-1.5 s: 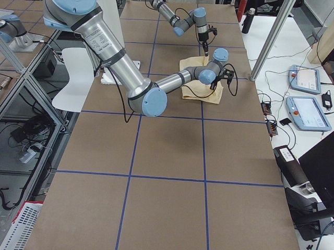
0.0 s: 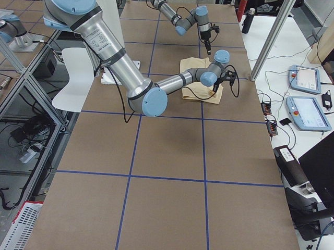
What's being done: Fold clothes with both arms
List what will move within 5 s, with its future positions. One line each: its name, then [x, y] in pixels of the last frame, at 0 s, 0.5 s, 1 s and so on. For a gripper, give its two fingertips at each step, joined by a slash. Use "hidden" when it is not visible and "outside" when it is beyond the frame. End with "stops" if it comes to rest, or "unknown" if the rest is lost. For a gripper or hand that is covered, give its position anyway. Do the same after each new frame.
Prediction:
pale yellow shirt: [201, 81] [201, 81] [201, 81] [201, 81] [201, 81] [201, 81] [200, 81] [199, 82] [198, 82] [192, 86] [186, 89]
robot's left gripper: [209, 54]/[210, 55] [208, 48]/[210, 51] [207, 42]/[208, 45] [206, 41]/[208, 44] stops
robot's right gripper: [217, 89]/[216, 92] [215, 84]/[212, 94] [201, 84]/[197, 95] [192, 89]/[189, 99] [190, 89]/[186, 99] [188, 90]/[184, 99] [186, 93]/[185, 97] [183, 95]/[183, 95] [178, 95]/[178, 95] [168, 95]/[168, 95] [155, 96]/[155, 96]

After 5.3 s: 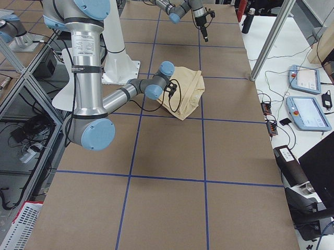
pale yellow shirt: [182, 92] [172, 92] [162, 93] stops
robot's left gripper: [205, 39]/[207, 42] [205, 39]/[206, 42] [205, 38]/[206, 41] [204, 38]/[206, 41] [193, 45]/[194, 47] [172, 58]/[173, 60] [165, 63]/[166, 66] [165, 65]/[166, 68] [165, 66]/[166, 69] [167, 67]/[167, 70] [168, 69]/[169, 71]
robot's right gripper: [147, 94]/[147, 94] [139, 92]/[139, 92] [130, 88]/[130, 88] [135, 86]/[131, 90] [159, 81]/[151, 90] [177, 79]/[170, 90] [183, 83]/[179, 95] [184, 86]/[180, 98] stops

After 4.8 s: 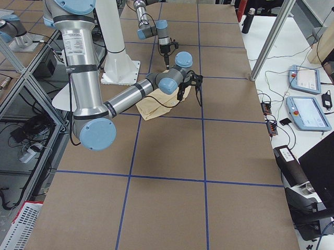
pale yellow shirt: [160, 93] [160, 93] [160, 93] [160, 93] [160, 93] [161, 93] [165, 91] [169, 89] [174, 86] [181, 82] [188, 80]
robot's left gripper: [168, 68]/[168, 70] [169, 69]/[169, 72] [169, 70]/[169, 72] [169, 71]/[169, 73] [169, 71]/[169, 72] [170, 71]/[170, 72] [177, 69]/[177, 69] [187, 68]/[187, 68] [197, 66]/[197, 66] [205, 65]/[205, 65] [213, 65]/[213, 65]

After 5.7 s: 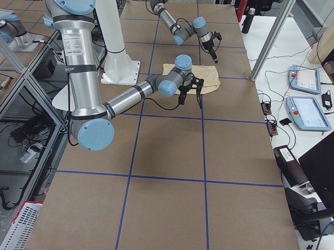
robot's left gripper: [215, 61]/[217, 63] [212, 51]/[214, 54] [202, 39]/[203, 43] [196, 35]/[196, 38] [195, 34]/[195, 38] [195, 34]/[195, 38] [195, 35]/[195, 38] [195, 35]/[195, 39] [195, 35]/[195, 39] [195, 36]/[195, 39] [193, 38]/[193, 42]
robot's right gripper: [187, 92]/[183, 104] [185, 86]/[182, 98] [179, 80]/[179, 89] [174, 76]/[176, 84] [171, 76]/[174, 83] [168, 78]/[171, 84] [166, 81]/[170, 86] [165, 82]/[169, 87] [165, 83]/[168, 88] [165, 84]/[168, 90] [166, 86]/[169, 92]

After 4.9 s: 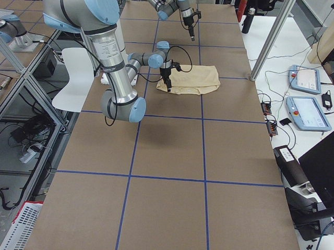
robot's right gripper: [166, 86]/[169, 92] [166, 88]/[169, 94] [167, 86]/[170, 92] [172, 79]/[176, 86] [177, 82]/[181, 88] [178, 82]/[182, 89] [178, 84]/[182, 91] [180, 86]/[184, 93] [179, 87]/[183, 93] [181, 82]/[185, 88] [191, 80]/[195, 86]

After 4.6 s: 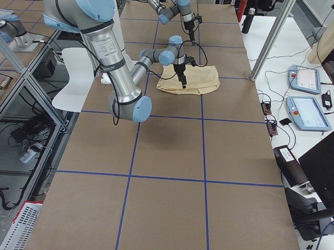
robot's left gripper: [194, 42]/[194, 46] [194, 42]/[194, 46] [194, 42]/[194, 46] [195, 43]/[195, 47] [195, 43]/[195, 47] [193, 44]/[193, 47] [178, 52]/[180, 53] [165, 61]/[169, 62] [164, 65]/[167, 66] stops
robot's right gripper: [183, 81]/[186, 87] [193, 80]/[197, 86] [198, 85]/[203, 91] [201, 89]/[205, 95] [205, 90]/[210, 97] [202, 86]/[207, 94] [193, 80]/[196, 89] [190, 73]/[191, 83] stops

